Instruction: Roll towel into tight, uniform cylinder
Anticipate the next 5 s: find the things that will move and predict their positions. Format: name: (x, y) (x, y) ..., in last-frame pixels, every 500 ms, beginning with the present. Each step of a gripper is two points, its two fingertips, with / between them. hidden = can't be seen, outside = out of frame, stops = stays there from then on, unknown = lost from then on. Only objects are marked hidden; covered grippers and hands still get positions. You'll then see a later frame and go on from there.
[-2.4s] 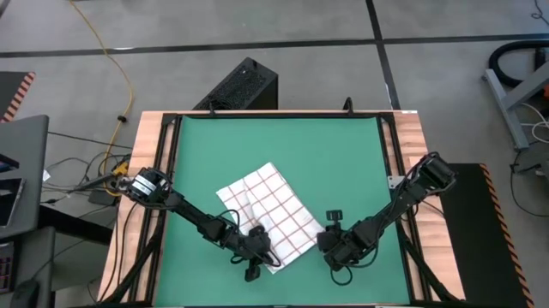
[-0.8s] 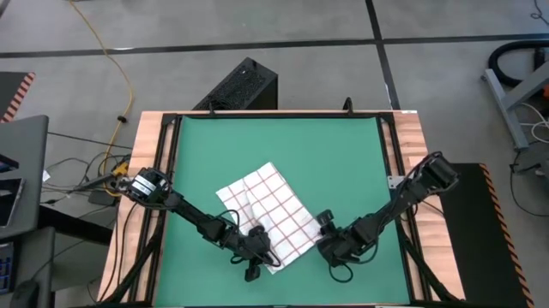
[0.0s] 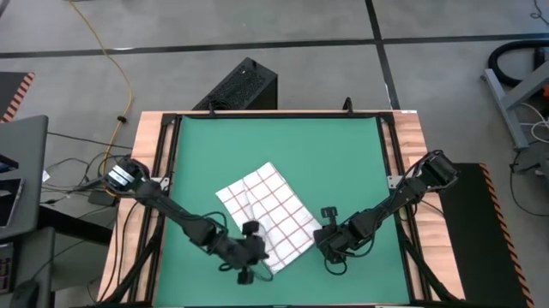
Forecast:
white towel with red checks: (270, 216) (270, 216) (270, 216) (271, 212) (271, 211) (271, 203) (271, 189) (271, 173) (259, 146) (261, 114) (267, 138)
robot's left gripper: (270, 257)/(270, 257) (278, 266)/(274, 277) (285, 267)/(281, 280) (276, 261)/(275, 274) (266, 261)/(267, 265) (264, 255)/(264, 256) (261, 232)/(261, 232) (259, 171)/(259, 171) (230, 114)/(230, 114) (238, 87)/(238, 87) (245, 172)/(245, 172)
robot's right gripper: (322, 233)/(322, 232) (319, 234)/(319, 234) (319, 235)/(319, 234) (319, 235)/(319, 234) (319, 235)/(319, 234) (319, 231)/(319, 231) (312, 211)/(312, 210) (304, 160)/(304, 160) (300, 104)/(300, 104) (304, 87)/(304, 87) (304, 162)/(304, 162)

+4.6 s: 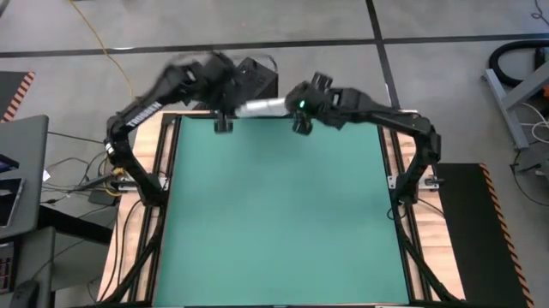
white towel with red checks: (262, 108) (268, 145) (274, 182) stops
robot's left gripper: (240, 106)/(240, 106) (246, 186)/(246, 186) (251, 219)/(251, 219) (249, 213)/(249, 213) (254, 206)/(254, 206) (254, 205)/(254, 205) (255, 201)/(255, 206) (249, 205)/(250, 208) (264, 210)/(264, 210) (262, 203)/(262, 203) (264, 192)/(264, 192)
robot's right gripper: (302, 98)/(302, 97) (304, 177)/(305, 177) (310, 215)/(310, 215) (304, 201)/(304, 201) (308, 202)/(308, 202) (307, 201)/(307, 201) stops

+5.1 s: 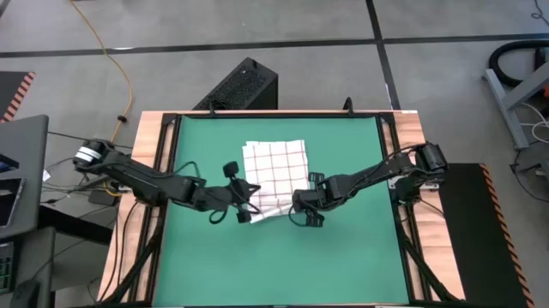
white towel with red checks: (276, 180) (279, 188) stops
robot's left gripper: (262, 186)/(262, 186) (264, 195)/(264, 195) (273, 218)/(273, 218) (273, 220)/(273, 220) (269, 245)/(269, 246) (257, 236)/(253, 246) (257, 225)/(252, 238) (260, 225)/(254, 236) (253, 228)/(253, 229) stops
robot's right gripper: (305, 201)/(305, 201) (306, 223)/(306, 223) (309, 226)/(309, 224) (308, 245)/(306, 239) (303, 246)/(298, 232) (302, 242)/(298, 227) (301, 238)/(298, 224) (301, 238)/(299, 224) (307, 240)/(305, 226) (308, 244)/(303, 230) (313, 237)/(312, 226)

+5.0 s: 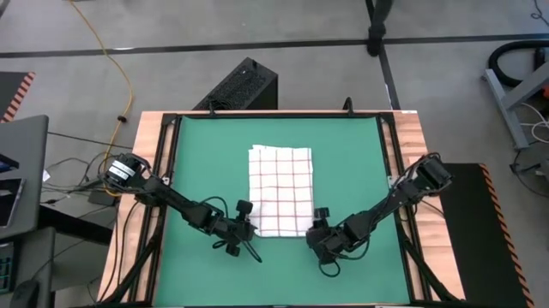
robot's left gripper: (252, 227)/(252, 228) (255, 229)/(255, 230) (256, 237)/(256, 237) (260, 228)/(260, 228) (259, 221)/(259, 221) (258, 214)/(258, 214) (249, 209)/(251, 216) (270, 220)/(269, 223) (265, 208)/(265, 208) stops
robot's right gripper: (313, 237)/(312, 226) (314, 234)/(314, 233) (313, 233)/(313, 232) (309, 219)/(309, 219) (311, 212)/(312, 212) (310, 209)/(310, 208) (309, 214)/(309, 213) (309, 214)/(309, 213) (309, 214)/(309, 214) (306, 205)/(307, 201) (310, 212)/(309, 203)

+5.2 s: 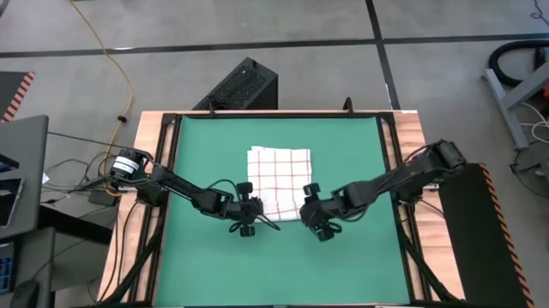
white towel with red checks: (280, 185) (280, 185) (278, 189) (276, 192) (274, 193) (271, 192) (269, 191) (267, 189) stops
robot's left gripper: (262, 208)/(262, 208) (262, 209)/(262, 209) (262, 214)/(262, 214) (259, 227)/(259, 227) (259, 228)/(259, 228) (257, 232)/(257, 232) (261, 229)/(261, 229) (265, 244)/(265, 244) (255, 230)/(255, 230) (255, 217)/(255, 217) (261, 235)/(261, 235)
robot's right gripper: (305, 223)/(301, 210) (306, 219)/(302, 207) (309, 208)/(309, 207) (308, 212)/(308, 211) (306, 202)/(306, 201) (304, 200)/(304, 199) (302, 200)/(302, 199) (298, 199)/(298, 198) stops

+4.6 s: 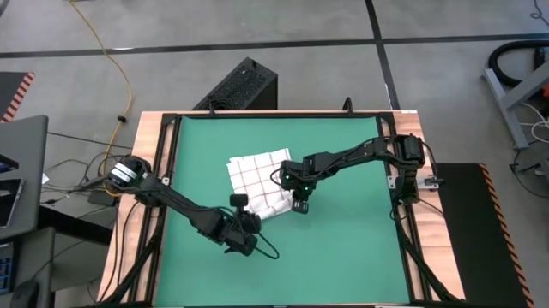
robot's left gripper: (256, 218)/(256, 218) (261, 235)/(261, 235) (255, 222)/(255, 222) (252, 215)/(252, 215) (249, 213)/(249, 213) (247, 211)/(247, 211) (246, 212)/(246, 212) (246, 212)/(246, 212) (247, 211)/(247, 211) (244, 204)/(244, 204) (245, 200)/(245, 200)
robot's right gripper: (295, 199)/(295, 198) (295, 199)/(295, 199) (295, 200)/(295, 199) (295, 200)/(295, 199) (295, 200)/(295, 199) (295, 197)/(296, 192) (294, 190)/(293, 185) (293, 195)/(291, 189) (294, 193)/(293, 188) (295, 195)/(295, 190) (296, 200)/(297, 195)

